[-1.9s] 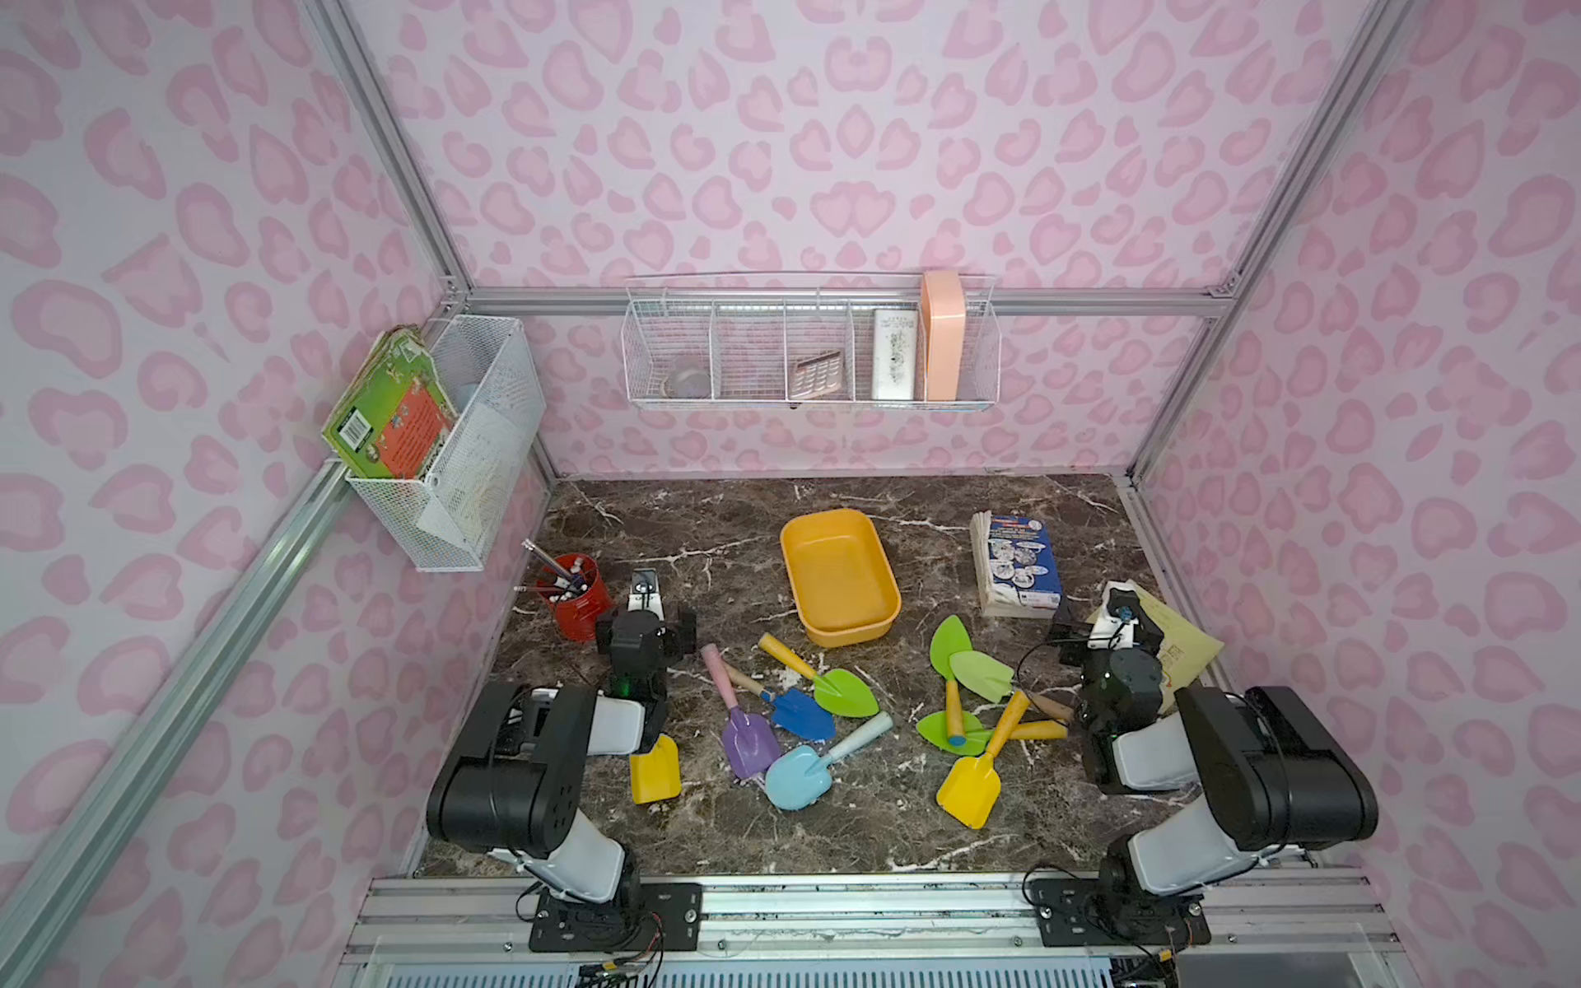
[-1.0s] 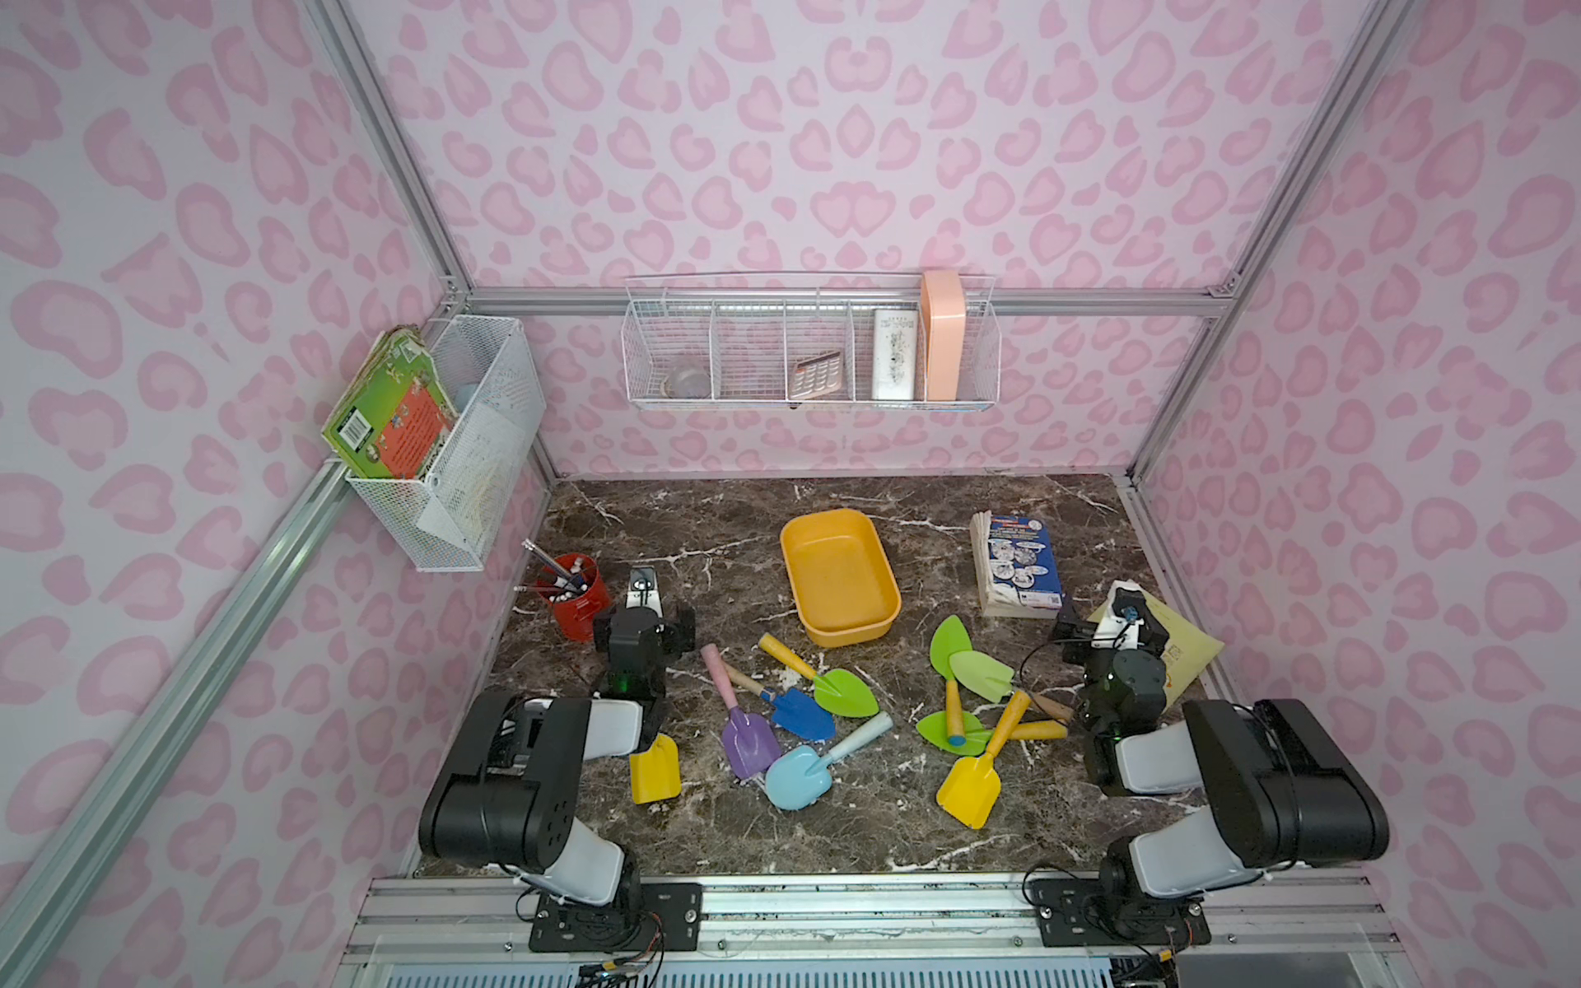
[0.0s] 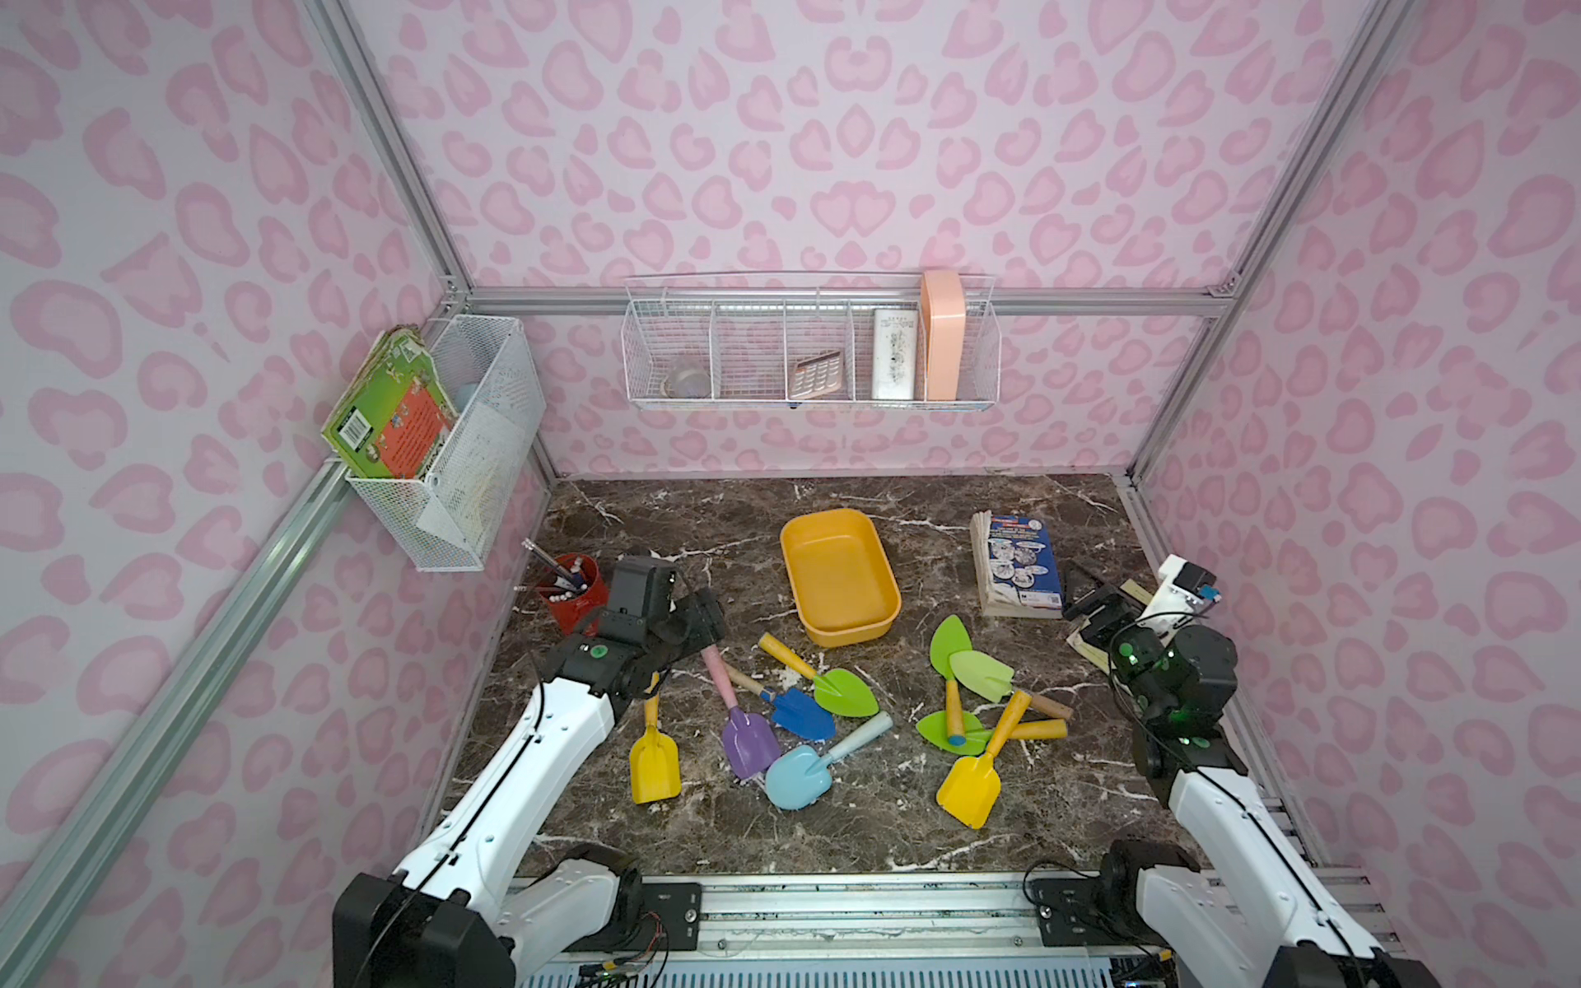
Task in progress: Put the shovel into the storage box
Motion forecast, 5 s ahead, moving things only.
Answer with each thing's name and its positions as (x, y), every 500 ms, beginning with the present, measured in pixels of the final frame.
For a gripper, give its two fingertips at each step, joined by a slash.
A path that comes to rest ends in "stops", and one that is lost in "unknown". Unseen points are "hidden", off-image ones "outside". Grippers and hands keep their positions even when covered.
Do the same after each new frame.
purple shovel with pink handle: (741, 714) (741, 714) (741, 714) (741, 712) (741, 709) (743, 709) (736, 714) (730, 679) (778, 603) (818, 568) (829, 566)
robot's left gripper: (676, 632)/(721, 610) (692, 711)/(726, 693) (708, 709)/(738, 694) (712, 709)/(737, 697) (716, 709)/(735, 699) (707, 717)/(736, 703) (713, 714)/(728, 707) (713, 675)/(724, 671) (771, 594)/(782, 591) (815, 566)/(825, 564) (825, 566)/(835, 564)
robot's right gripper: (1065, 563)/(1102, 584) (956, 615)/(985, 620) (943, 629)/(974, 633) (936, 635)/(967, 639) (936, 636)/(967, 640) (939, 635)/(970, 639) (942, 631)/(974, 635) (940, 626)/(972, 629) (936, 627)/(969, 627) (944, 642)/(977, 643) (950, 646)/(984, 648)

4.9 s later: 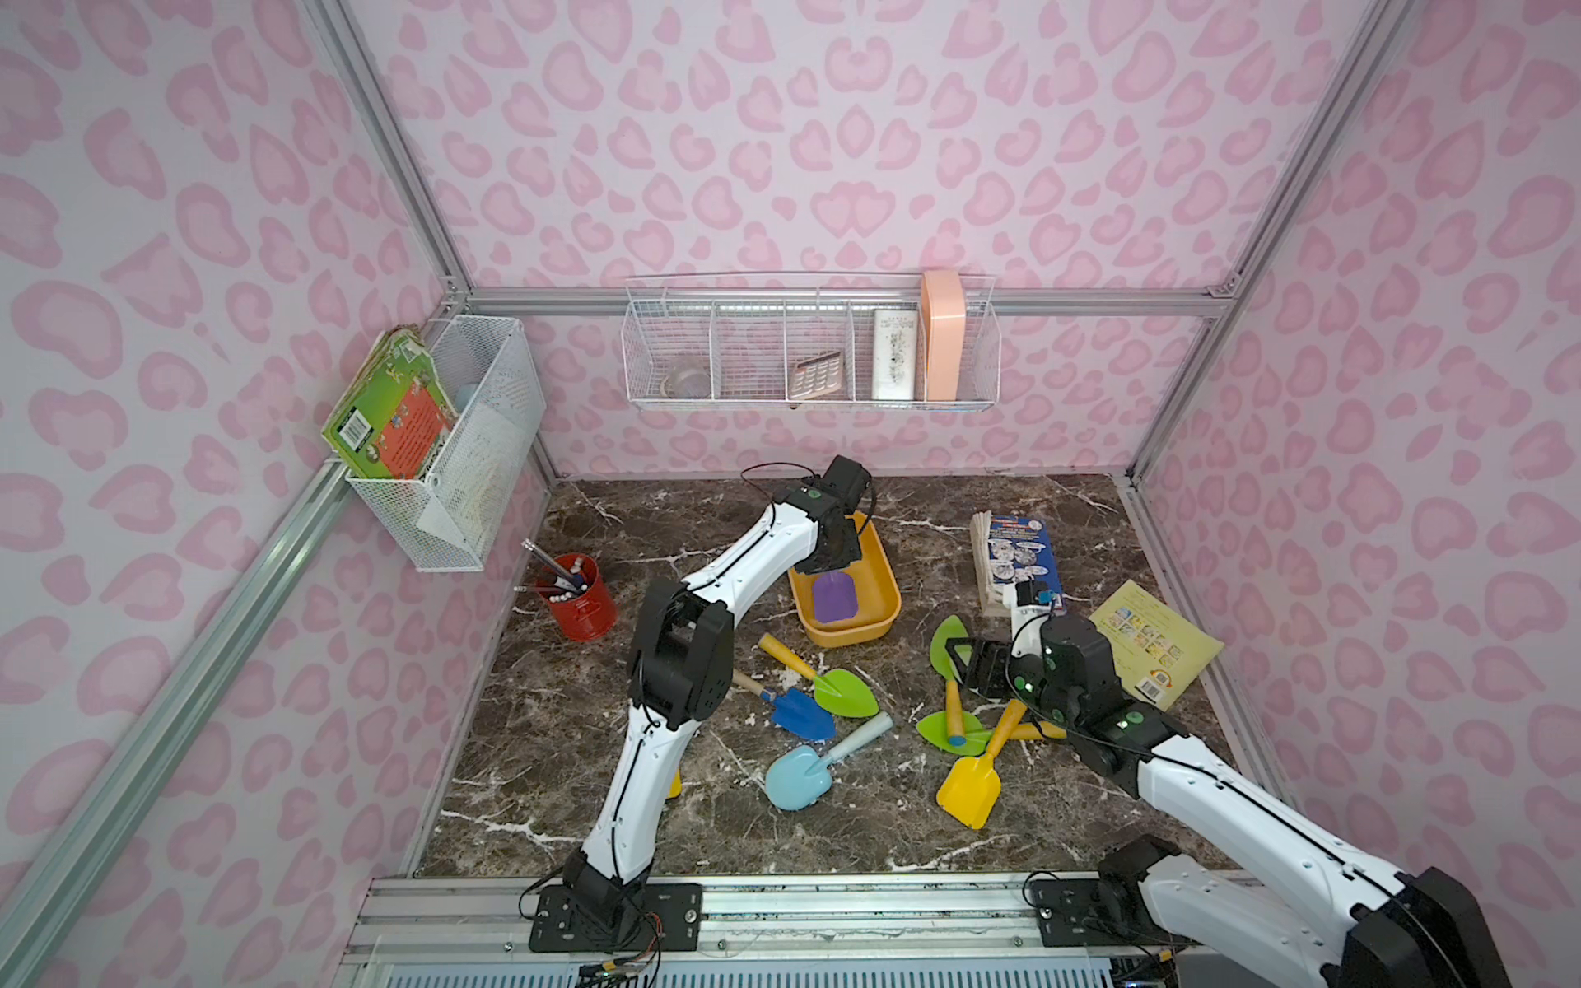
yellow shovel: (655, 734) (655, 734) (655, 734) (655, 734) (655, 734) (655, 734) (655, 734) (655, 734) (657, 735) (665, 732) (686, 714)
robot's left gripper: (826, 561)/(835, 559) (817, 576)/(827, 574) (812, 579)/(829, 576) (841, 574)/(860, 573) (815, 610)/(855, 610) (752, 651)/(811, 647) (625, 721)/(676, 694) (621, 730)/(663, 706) (635, 734)/(666, 716) (652, 727)/(667, 718) (667, 704)/(679, 699)
robot's right gripper: (947, 643)/(981, 645) (949, 648)/(984, 651) (949, 647)/(984, 650) (946, 637)/(981, 638) (931, 625)/(983, 622) (914, 630)/(956, 625) (889, 652)/(927, 644) stops

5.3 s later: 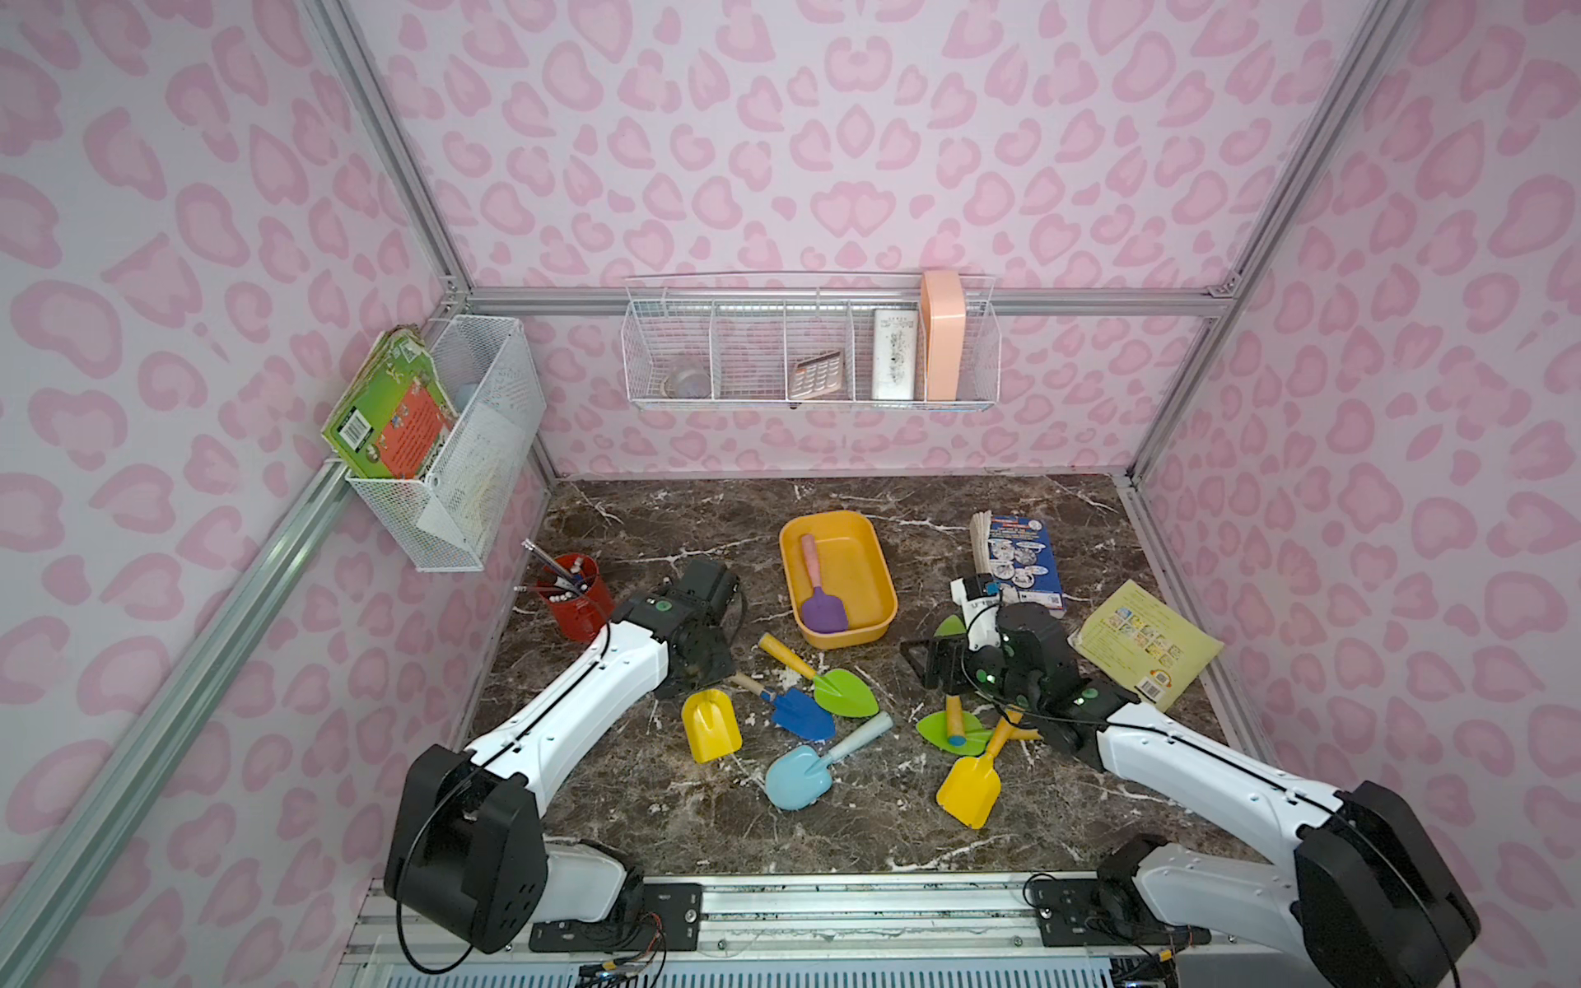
yellow shovel: (704, 694) (768, 657) (820, 615) (839, 576) (853, 560) (862, 577) (868, 591) (862, 594) stops
robot's left gripper: (694, 680)/(706, 676) (761, 641)/(774, 639) (816, 600)/(828, 597) (839, 562)/(851, 560) (847, 549)/(858, 547) (859, 570)/(870, 568) (864, 593)/(875, 592) (848, 584)/(859, 582) (842, 585)/(865, 582) (862, 557)/(890, 556) (837, 608)/(870, 610)
robot's right gripper: (902, 647)/(941, 642) (921, 632)/(960, 629) (922, 631)/(959, 627) (914, 623)/(942, 618) (936, 639)/(966, 637) stops

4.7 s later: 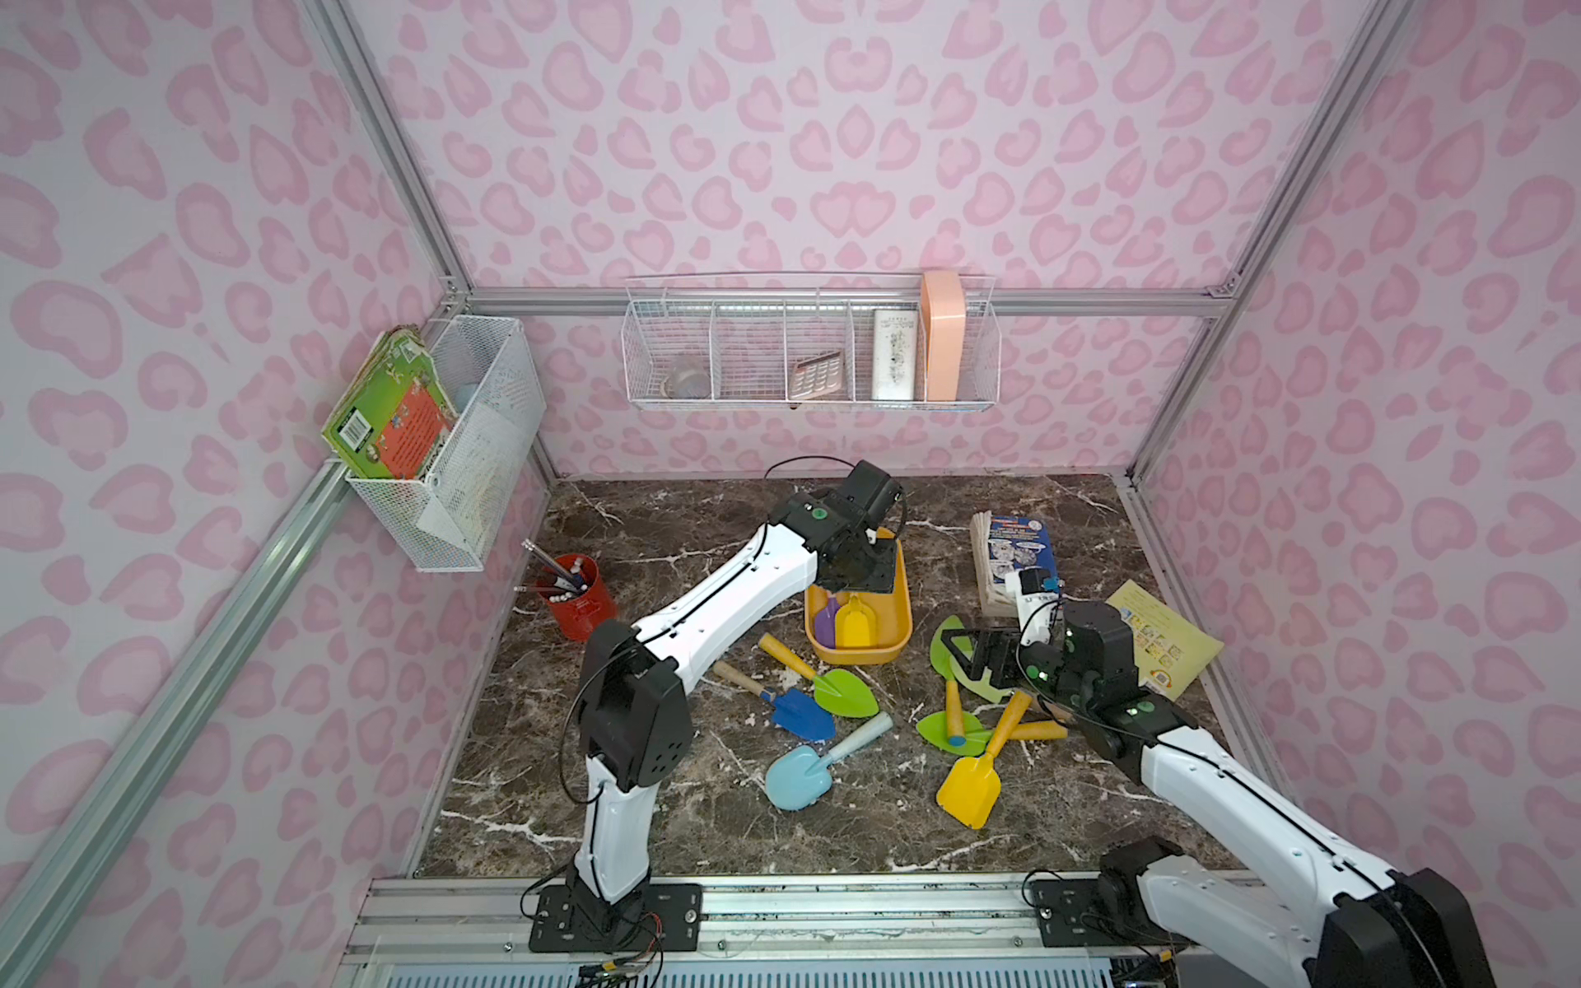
yellow shovel: (983, 761) (983, 761) (983, 761) (983, 761) (983, 761) (986, 762) (993, 756) (998, 714) (954, 629) (909, 558) (884, 562)
robot's left gripper: (856, 575)/(888, 576) (824, 633)/(855, 635) (824, 683)/(860, 686) (865, 688)/(901, 698) (867, 693)/(901, 704) (862, 698)/(896, 708) (859, 701)/(892, 712) (836, 681)/(875, 687) (782, 672)/(822, 670) (775, 680)/(814, 676) (769, 684)/(808, 680)
robot's right gripper: (944, 634)/(980, 632) (929, 649)/(967, 642) (938, 665)/(977, 663) (965, 690)/(1008, 697) (977, 735)/(1017, 745) (982, 739)/(1009, 747) (987, 743)/(998, 747) (988, 691)/(1000, 694) (952, 608)/(964, 609) (894, 543)/(903, 543) (861, 547)/(870, 547)

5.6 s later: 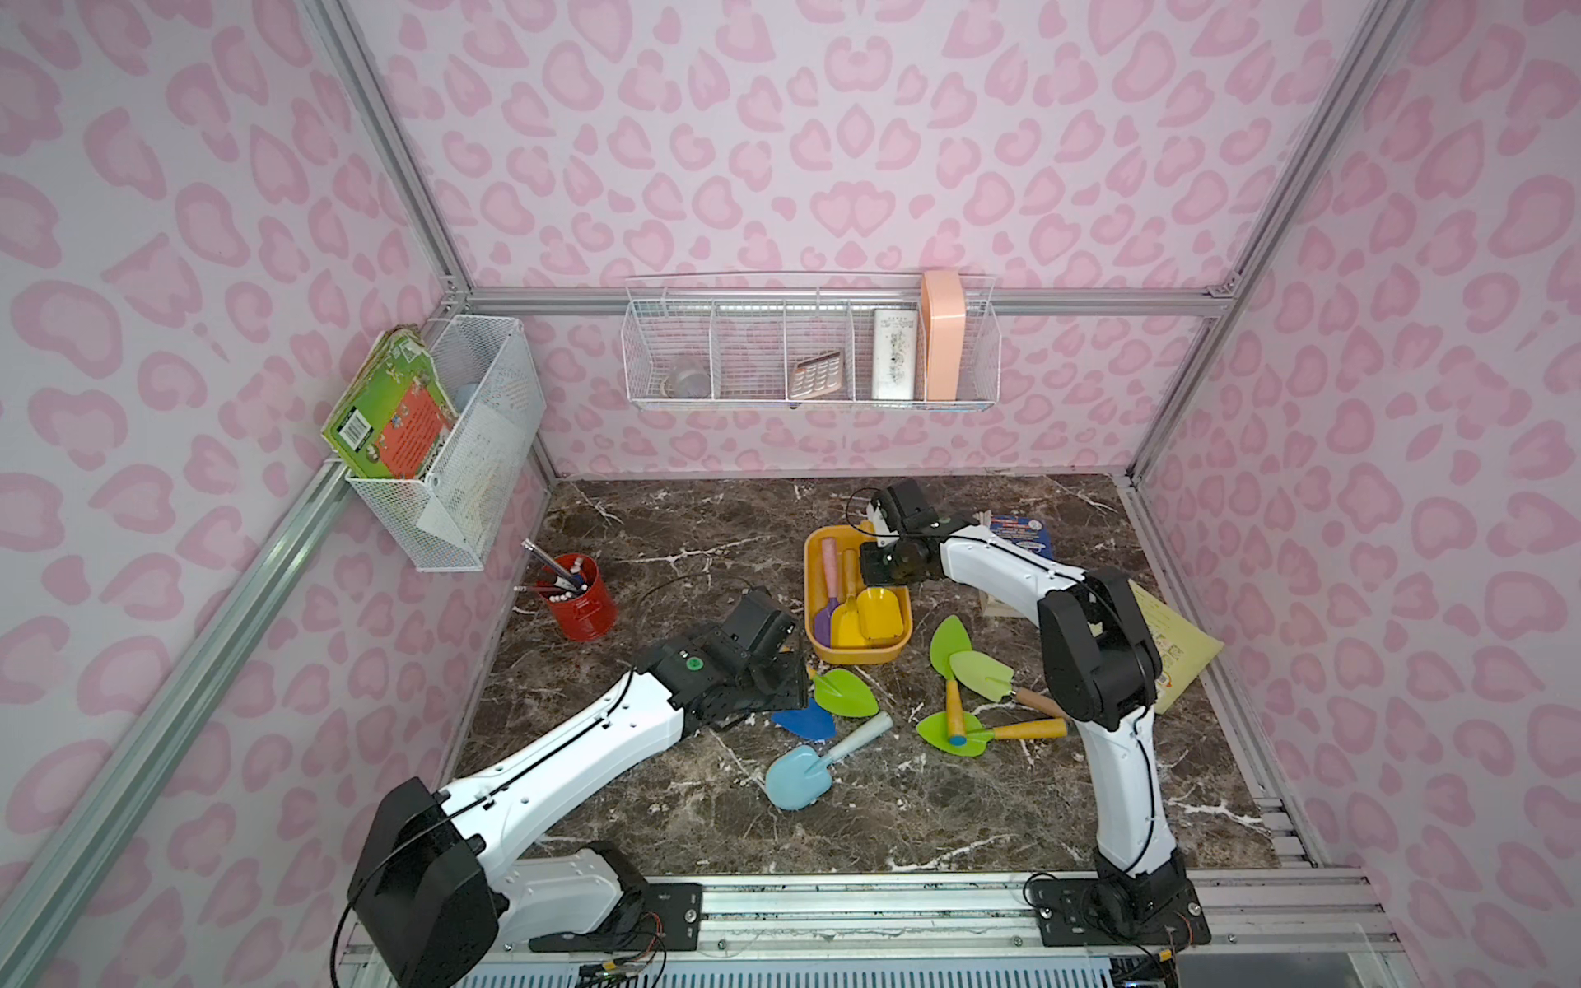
light blue shovel: (827, 761) (827, 761) (827, 761) (827, 761) (827, 761) (827, 761) (827, 761) (827, 760) (826, 759) (835, 757) (850, 731)
robot's left gripper: (768, 686)/(807, 682) (768, 687)/(806, 683) (766, 684)/(806, 679) (776, 670)/(818, 665) (813, 683)/(857, 683) (828, 706)/(866, 715) (828, 734)/(857, 744) (833, 744)/(858, 755) (830, 746)/(851, 758) (840, 750)/(851, 756) (863, 714)/(875, 719)
robot's right gripper: (865, 571)/(874, 571) (866, 567)/(884, 567) (864, 552)/(887, 552) (880, 577)/(912, 574) (921, 608)/(963, 605) (951, 651)/(989, 646) (957, 669)/(994, 663) stops

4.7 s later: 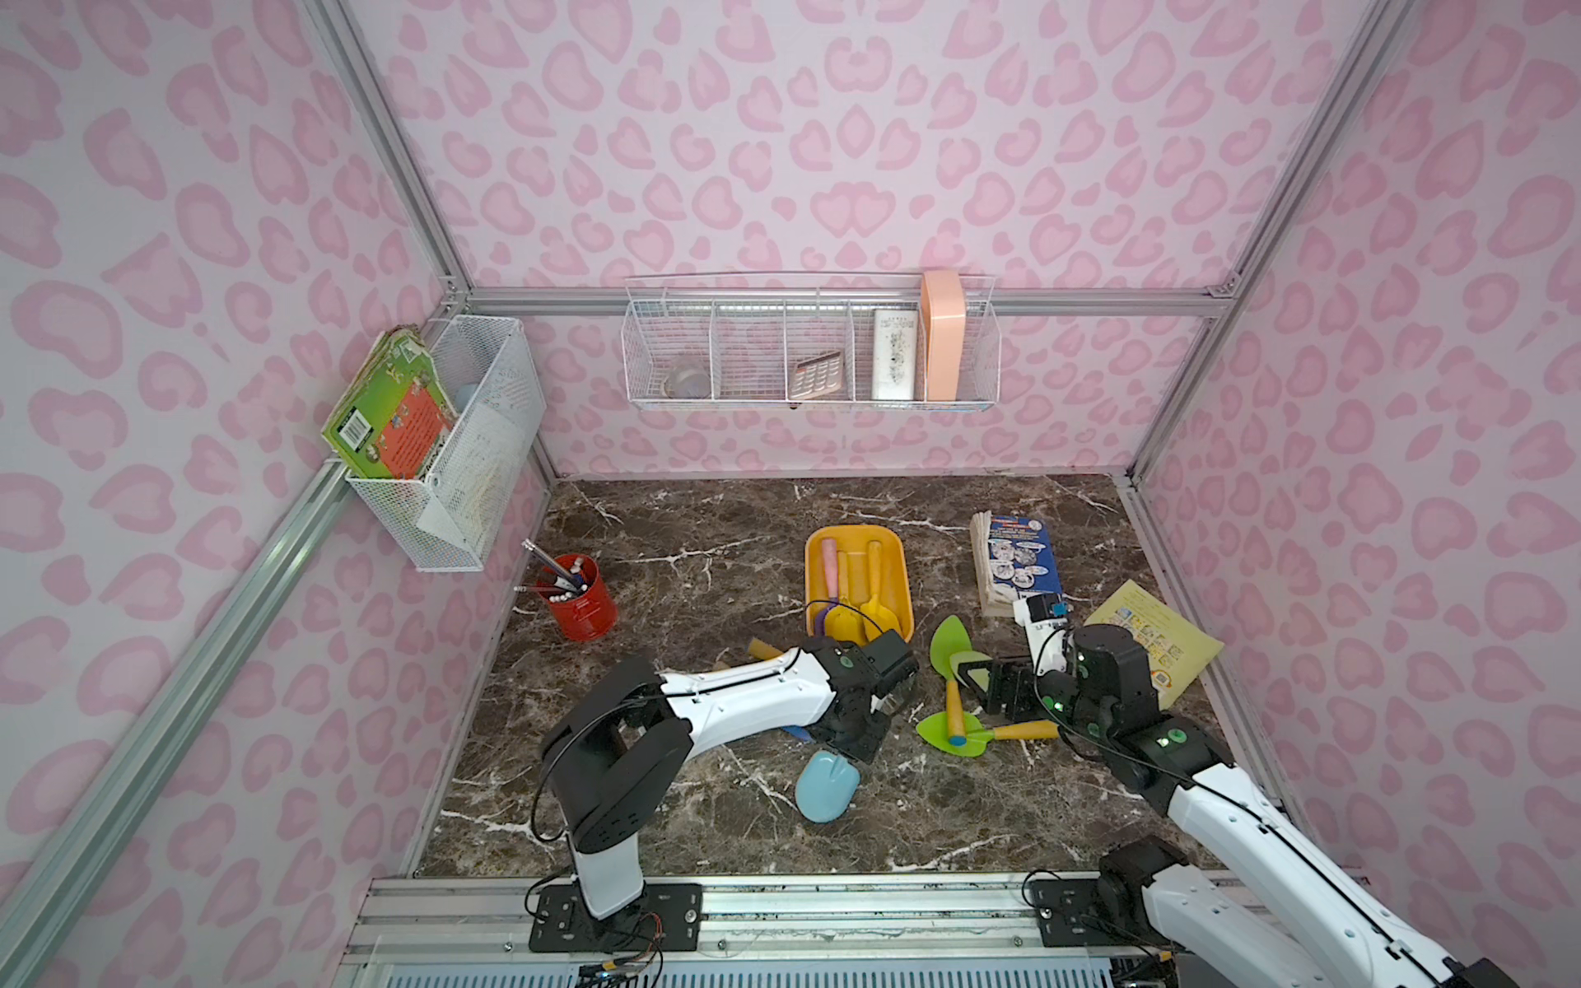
light blue shovel: (842, 756) (855, 714) (865, 622) (884, 583) (878, 587) stops
robot's left gripper: (847, 741)/(858, 747) (861, 691)/(873, 695) (862, 603)/(874, 604) (883, 570)/(894, 569) (875, 571)/(885, 570) (877, 585)/(887, 584) (875, 577)/(895, 576) (881, 568)/(905, 567) (854, 604)/(881, 604) (801, 655)/(831, 655) (751, 690)/(781, 683)
robot's right gripper: (960, 668)/(996, 663) (959, 665)/(995, 661) (957, 660)/(992, 657) (957, 661)/(992, 658) (958, 662)/(993, 659) (958, 663)/(992, 661) (958, 662)/(993, 660) (956, 658)/(991, 657) (947, 646)/(983, 642) (911, 653)/(947, 643) (882, 662)/(916, 649)

